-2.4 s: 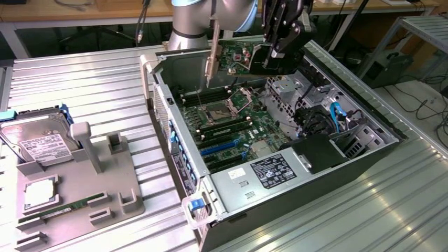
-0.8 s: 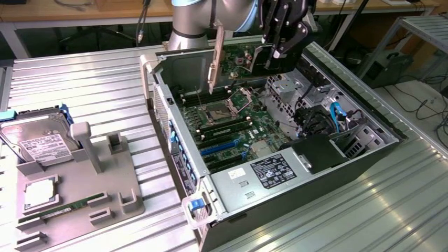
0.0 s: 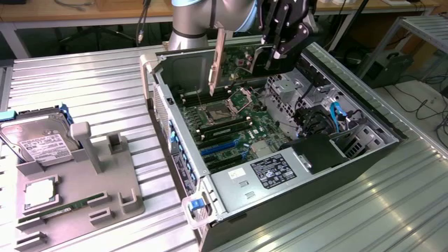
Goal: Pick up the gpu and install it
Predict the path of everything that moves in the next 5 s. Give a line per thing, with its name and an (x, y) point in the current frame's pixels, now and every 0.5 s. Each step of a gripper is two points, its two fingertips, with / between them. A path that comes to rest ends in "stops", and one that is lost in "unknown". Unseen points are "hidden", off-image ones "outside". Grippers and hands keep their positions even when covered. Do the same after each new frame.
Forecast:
green graphics card with black fan: (255, 59) (255, 61) (255, 62) (255, 63) (254, 64) (254, 65) (253, 66) (253, 68) stops
gripper: (265, 61)/(271, 67) (265, 62)/(270, 68) (264, 64)/(270, 70) (264, 65)/(269, 71) (264, 66)/(269, 72) (263, 67)/(269, 74) (263, 68)/(268, 74) (263, 69)/(268, 75) stops

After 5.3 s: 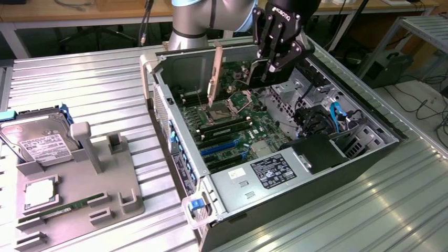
green graphics card with black fan: (252, 71) (252, 73) (251, 74) (251, 75) (251, 76) (250, 77) (250, 78) (249, 80) (249, 81) stops
gripper: (261, 73)/(267, 79) (261, 74)/(266, 80) (261, 75)/(266, 81) (260, 76)/(265, 82) (260, 77)/(265, 83) (260, 78)/(265, 84) (259, 79)/(264, 85) (259, 81)/(264, 87) stops

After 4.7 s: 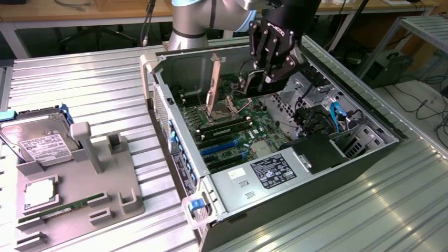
green graphics card with black fan: (249, 83) (248, 83) (248, 84) (247, 86) (247, 87) (247, 88) (246, 89) (246, 91) (246, 92) stops
gripper: (258, 83)/(263, 89) (258, 83)/(263, 90) (257, 84)/(262, 90) (257, 85)/(262, 91) (257, 86)/(262, 92) (256, 88)/(261, 94) (256, 89)/(261, 95) (256, 90)/(260, 96) (255, 91)/(260, 97) stops

